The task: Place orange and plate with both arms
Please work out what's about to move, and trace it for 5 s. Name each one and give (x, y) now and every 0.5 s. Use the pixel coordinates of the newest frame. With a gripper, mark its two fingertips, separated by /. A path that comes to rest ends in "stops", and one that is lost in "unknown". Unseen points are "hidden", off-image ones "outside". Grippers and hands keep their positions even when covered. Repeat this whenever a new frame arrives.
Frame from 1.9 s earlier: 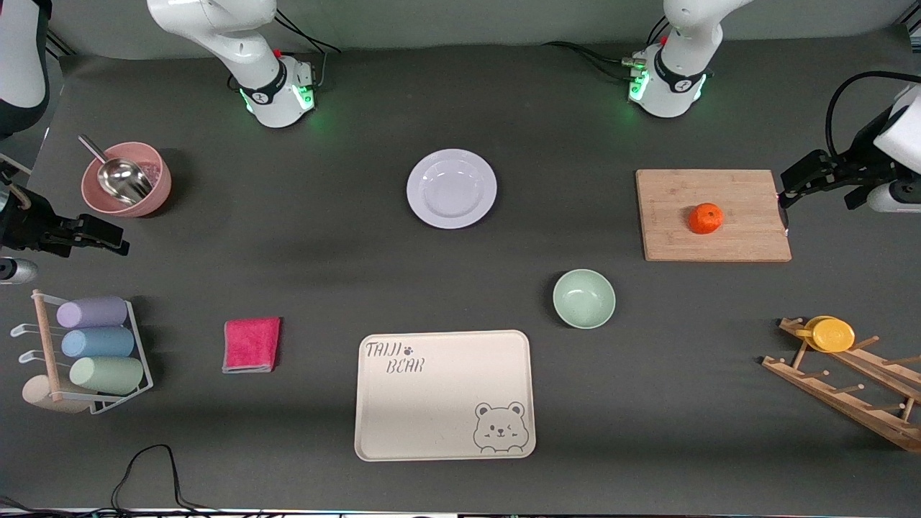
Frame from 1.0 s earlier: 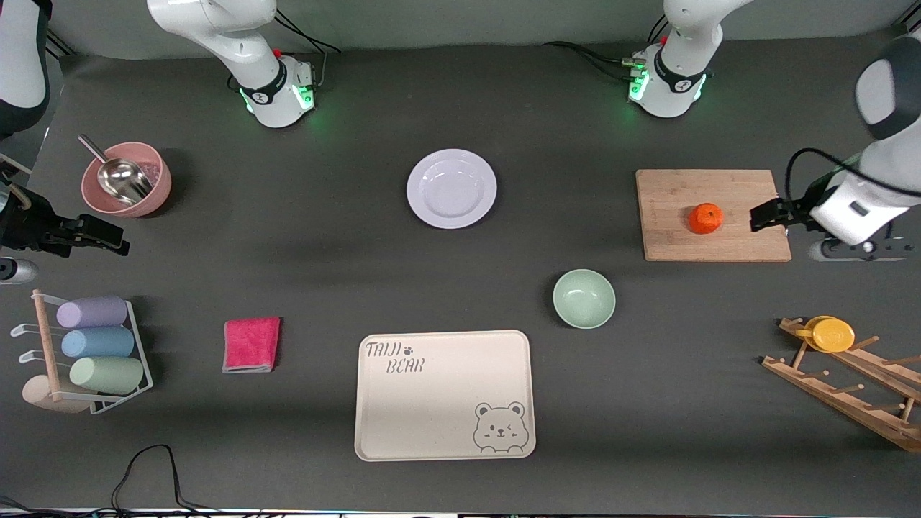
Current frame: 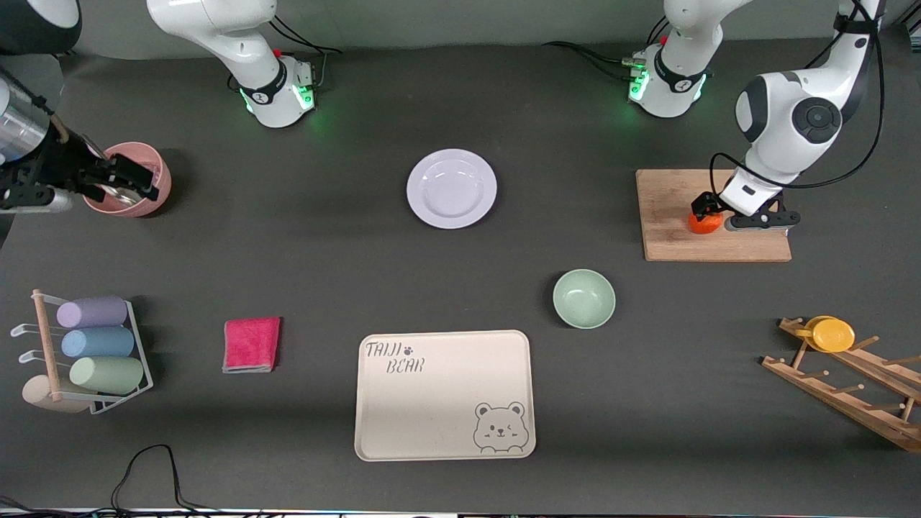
orange: (705, 219) (703, 221) (701, 222) (685, 217) (658, 208) (626, 198) (548, 186) (499, 187) (474, 192) (463, 192) (462, 191)
robot's left gripper: (700, 218)/(740, 215) (687, 220)/(725, 218) (685, 219)/(722, 217) (690, 219)/(716, 219) (679, 213)/(708, 214) (613, 194)/(644, 193) (529, 179)/(559, 174) (482, 185)/(509, 177) (454, 192)/(478, 181) (452, 197)/(474, 186) (441, 190)/(473, 176)
robot's right gripper: (106, 198)/(156, 197) (146, 178)/(193, 176) (224, 191)/(263, 186) (295, 202)/(321, 198) (334, 214)/(348, 206) (354, 209)/(365, 195) (356, 197)/(362, 180) (363, 193)/(367, 177) (363, 200)/(367, 185) (369, 201)/(371, 193) (370, 200)/(372, 194)

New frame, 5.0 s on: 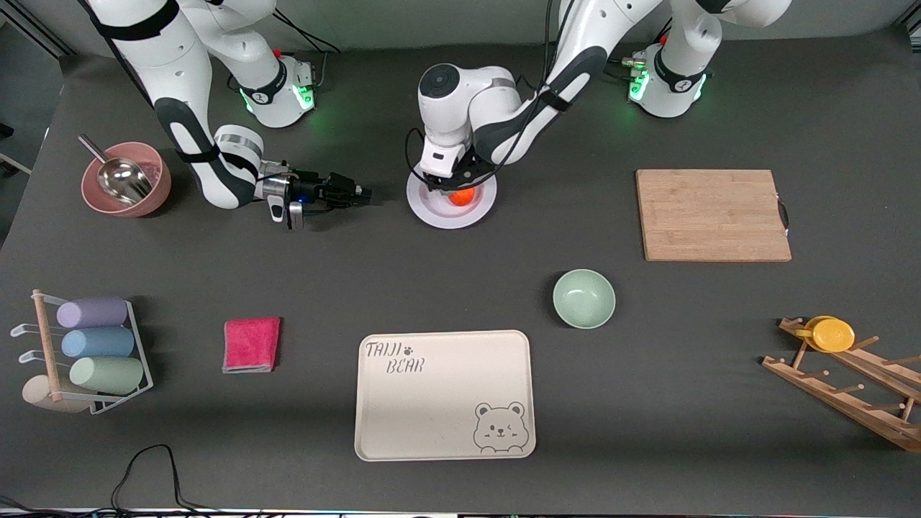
orange: (462, 191) hidden (463, 190) (463, 190) (463, 190) (463, 190) (463, 190) (464, 189) (467, 196) (462, 226) (453, 267)
pale lavender plate: (452, 189) (452, 189) (452, 189) (452, 189) (452, 188) (452, 188) (452, 187) (453, 187) (455, 194) (450, 223) (440, 263)
robot's left gripper: (442, 190)/(472, 176) (448, 208)/(482, 193) (513, 243)/(558, 235) (659, 266)/(715, 261) (799, 254)/(859, 257) (826, 230)/(888, 230) (832, 233)/(897, 234) (821, 250)/(886, 254) (815, 267)/(879, 273) (814, 266)/(877, 267) (811, 237)/(880, 236)
robot's right gripper: (370, 200)/(372, 194) (370, 200)/(372, 194) (386, 203)/(387, 197) (397, 205)/(399, 199) (406, 205)/(408, 198) (413, 203)/(415, 195) (416, 200)/(417, 195) (417, 197)/(417, 197) (418, 202)/(418, 201) (407, 199)/(407, 198) (395, 199)/(395, 198)

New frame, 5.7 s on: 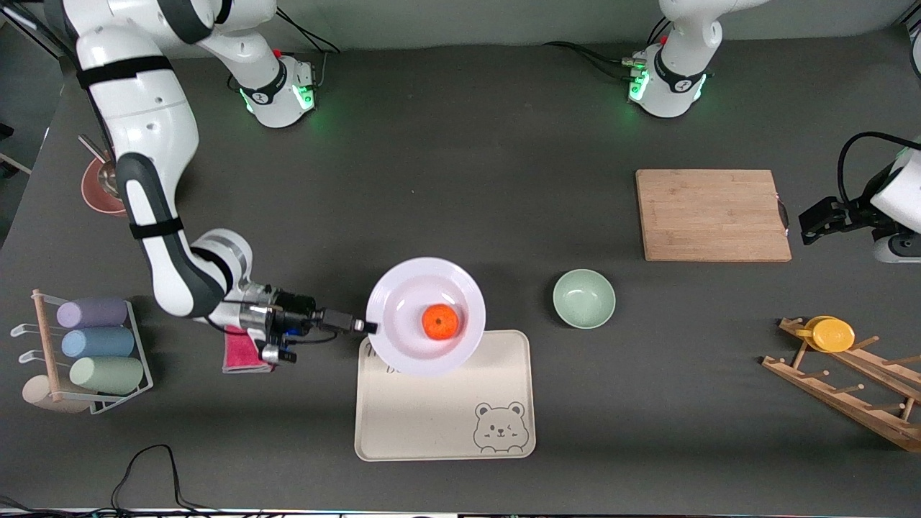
orange: (440, 322) (436, 389) (443, 400) (450, 396) stops
pale lavender plate: (426, 317) (422, 382) (430, 394) (437, 390) (444, 389) stops
robot's left gripper: (807, 239)/(873, 238) (799, 239)/(865, 239) (799, 234)/(864, 234) (799, 220)/(864, 219) (804, 214)/(870, 212) (790, 212)/(854, 207) (783, 213)/(848, 208) (779, 212)/(843, 208) stops
robot's right gripper: (378, 330)/(378, 330) (373, 393)/(373, 393) (383, 403)/(383, 403) (393, 398)/(393, 398) (400, 396)/(400, 396) (401, 396)/(401, 396) (402, 397)/(403, 394) (395, 403)/(398, 401) (378, 401)/(382, 400) (346, 390)/(352, 389) (274, 359)/(290, 356)

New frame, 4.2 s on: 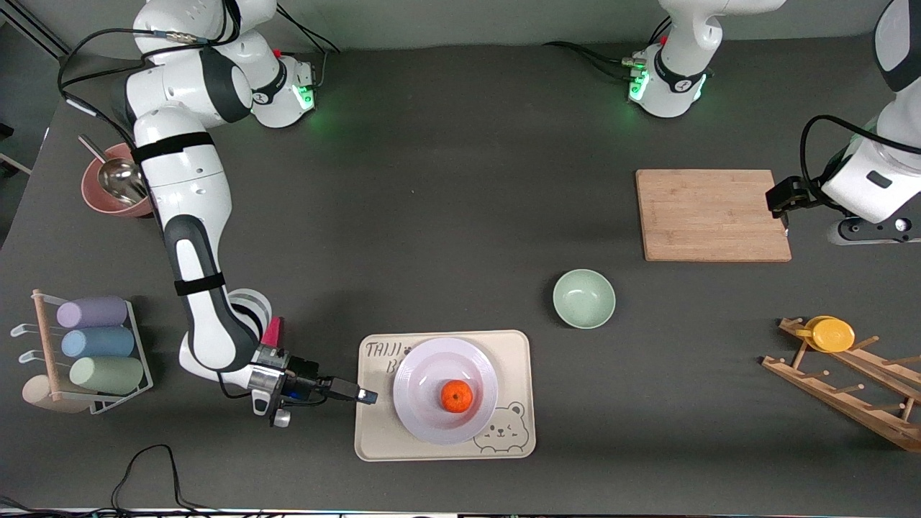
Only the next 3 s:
robot's right gripper: (372, 399)/(376, 398) (321, 382)/(331, 381) (243, 342)/(263, 336) (145, 294)/(183, 283) (79, 248)/(129, 243) (83, 247)/(136, 244) (76, 248)/(129, 246)

